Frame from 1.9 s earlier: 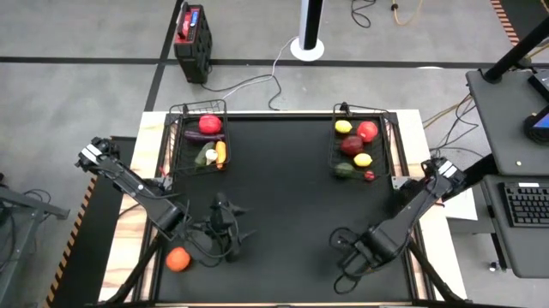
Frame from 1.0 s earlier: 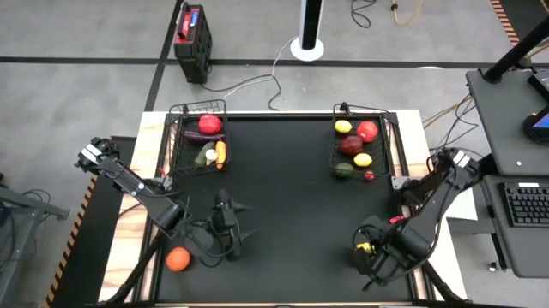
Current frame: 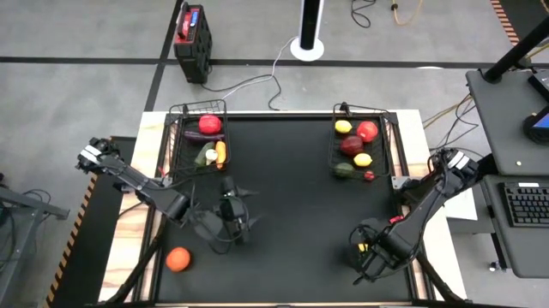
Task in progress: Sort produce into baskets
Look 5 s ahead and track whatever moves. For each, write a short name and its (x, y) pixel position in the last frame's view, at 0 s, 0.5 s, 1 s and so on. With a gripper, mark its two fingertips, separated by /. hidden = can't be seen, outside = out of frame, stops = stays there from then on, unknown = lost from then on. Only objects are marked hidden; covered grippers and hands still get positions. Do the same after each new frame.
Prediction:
yellow bell pepper: (365, 252) (365, 252) (364, 252) (341, 229) (302, 191) (264, 154) (238, 144) (219, 142) (219, 143) (213, 135) (210, 139)
left gripper: (260, 192)/(264, 216) (261, 192)/(265, 215) (261, 192)/(266, 215) (253, 191)/(259, 213) (239, 188)/(246, 209) (225, 185)/(234, 206) (217, 175)/(226, 196) (212, 167)/(221, 186) (211, 167)/(220, 186) (212, 169)/(220, 187) (211, 204)/(219, 223)
right gripper: (359, 242)/(357, 263) (360, 243)/(358, 262) (360, 242)/(358, 261) (338, 220)/(336, 239) (302, 182)/(299, 202) (265, 144)/(263, 165) (239, 135)/(237, 155) (220, 133)/(218, 152) (220, 133)/(218, 153) (219, 125)/(217, 152) (242, 123)/(239, 148)

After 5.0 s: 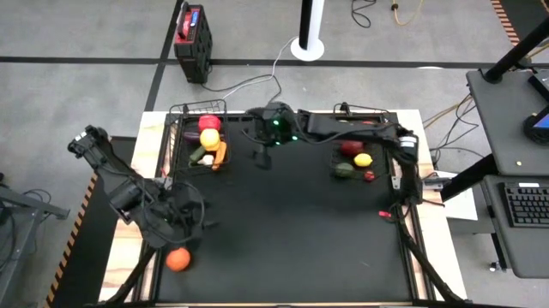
orange: (178, 258) (178, 258) hidden hidden hidden hidden hidden hidden (221, 245) (259, 219) (267, 206)
left gripper: (211, 204)/(219, 223) (199, 226)/(203, 246) (189, 239)/(193, 260) (183, 243)/(189, 264) (178, 245)/(186, 266) (175, 246)/(184, 267) (177, 246)/(184, 267) (189, 245)/(195, 266) (220, 233)/(224, 256) (257, 207)/(257, 232) (264, 195)/(265, 218)
right gripper: (242, 123)/(239, 148) (266, 144)/(263, 162) (276, 161)/(271, 175) (276, 167)/(271, 181) (276, 167)/(271, 181) (275, 168)/(270, 182) (273, 169)/(268, 183) (272, 170)/(268, 184) (275, 176)/(271, 193) (284, 192)/(278, 217) (287, 193)/(278, 217)

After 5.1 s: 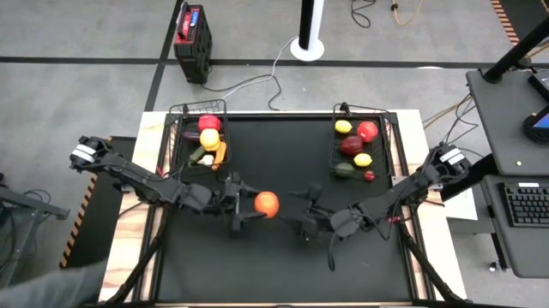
orange: (267, 204) (268, 207) (272, 212) (273, 212) (273, 212) (275, 206) (282, 190) (289, 174) (299, 158) (321, 144) (342, 130)
left gripper: (264, 193)/(266, 216) (266, 196)/(267, 217) (271, 200)/(271, 222) (271, 200)/(272, 222) (271, 200)/(272, 222) (270, 197)/(272, 220) (267, 195)/(268, 218) (263, 192)/(265, 216) (259, 189)/(261, 214) (254, 185)/(257, 208) (248, 181)/(254, 202)
right gripper: (287, 192)/(278, 216) (281, 198)/(277, 222) (278, 200)/(274, 223) (278, 200)/(274, 223) (278, 201)/(275, 222) (280, 196)/(276, 217) (288, 181)/(281, 201) (296, 166)/(285, 185) (307, 152)/(294, 169) (328, 139)/(316, 153) (349, 125)/(338, 136)

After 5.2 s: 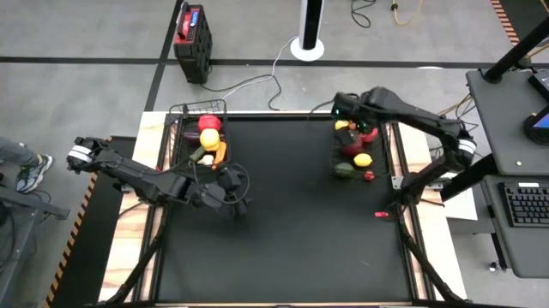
left gripper: (246, 179)/(252, 200) (245, 170)/(252, 190) (244, 168)/(250, 187) (244, 168)/(250, 187) (244, 168)/(251, 187) (244, 172)/(251, 192) (245, 175)/(252, 196) (237, 167)/(241, 191) (220, 161)/(221, 186) (206, 158)/(206, 182) (199, 146)/(208, 168)
right gripper: (357, 120)/(347, 130) (364, 121)/(350, 133) (359, 121)/(344, 133) (358, 121)/(341, 133) (353, 123)/(336, 137) (335, 136)/(324, 153) (318, 150)/(312, 170) (319, 157)/(315, 179) (330, 160)/(327, 181) (347, 162)/(343, 183) (356, 163)/(354, 185)

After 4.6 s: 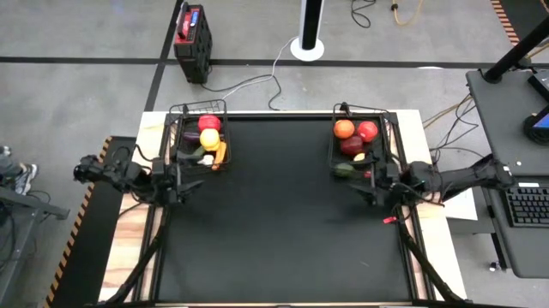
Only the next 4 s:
left gripper: (204, 157)/(204, 181) (197, 144)/(208, 164) (191, 140)/(207, 157) stops

